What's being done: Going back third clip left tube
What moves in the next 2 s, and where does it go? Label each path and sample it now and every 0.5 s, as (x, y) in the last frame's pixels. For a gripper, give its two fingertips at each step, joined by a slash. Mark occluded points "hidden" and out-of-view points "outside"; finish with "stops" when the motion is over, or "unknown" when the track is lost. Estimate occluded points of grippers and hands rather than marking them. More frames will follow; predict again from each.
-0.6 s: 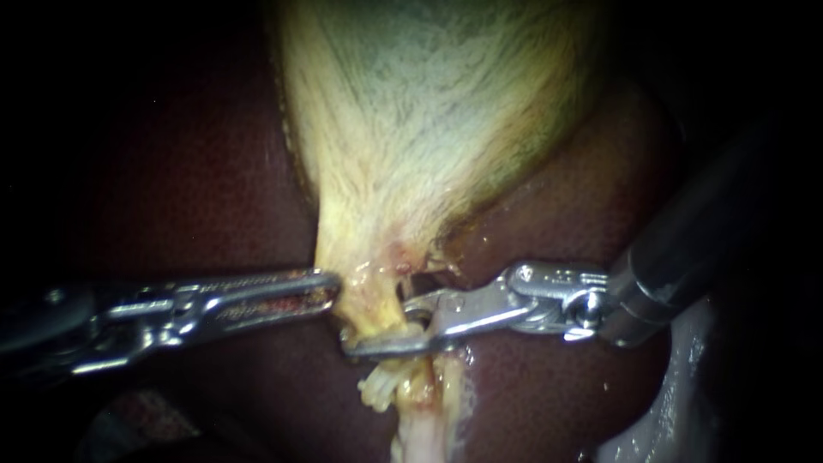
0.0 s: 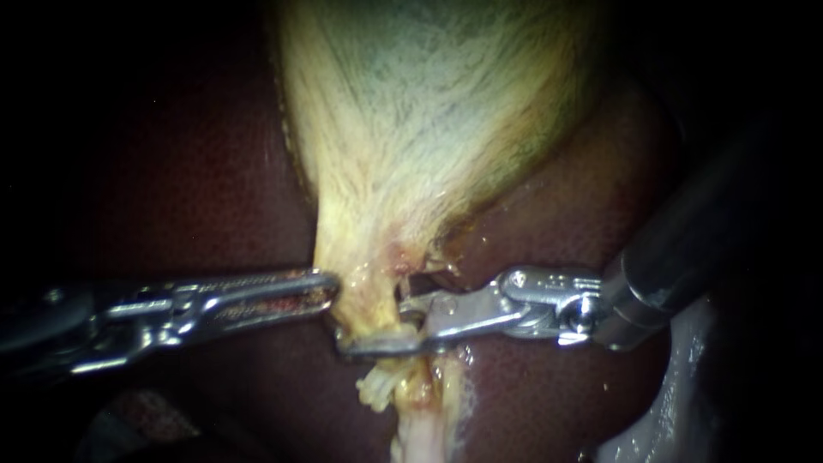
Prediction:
right gripper: (345, 333)/(341, 351) (380, 299)/(372, 374) (403, 299)/(403, 372) (436, 289)/(447, 359) (495, 247)/(503, 324)

